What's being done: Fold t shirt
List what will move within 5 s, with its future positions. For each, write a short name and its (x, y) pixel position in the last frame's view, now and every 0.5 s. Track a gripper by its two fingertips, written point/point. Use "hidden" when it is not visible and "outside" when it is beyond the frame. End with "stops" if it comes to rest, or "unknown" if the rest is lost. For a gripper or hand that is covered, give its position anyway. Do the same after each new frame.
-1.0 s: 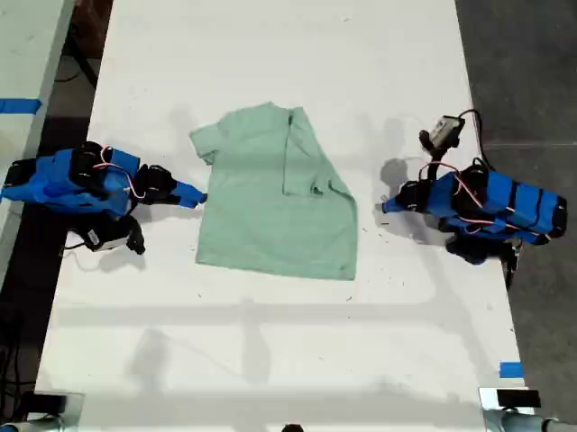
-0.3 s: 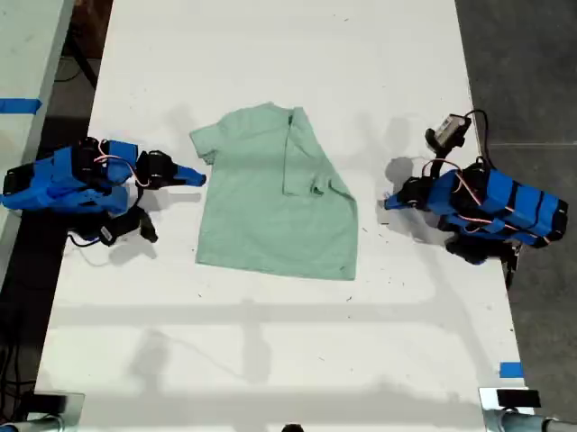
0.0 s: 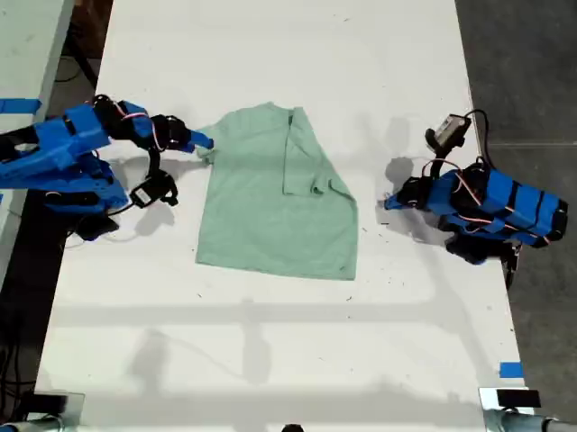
robot's left gripper: (202, 143)/(212, 141) (193, 122)/(205, 119) (206, 113)/(206, 113) (265, 140)/(266, 140) (249, 120)/(250, 120) (198, 180)/(198, 180) (203, 190)/(203, 190) stops

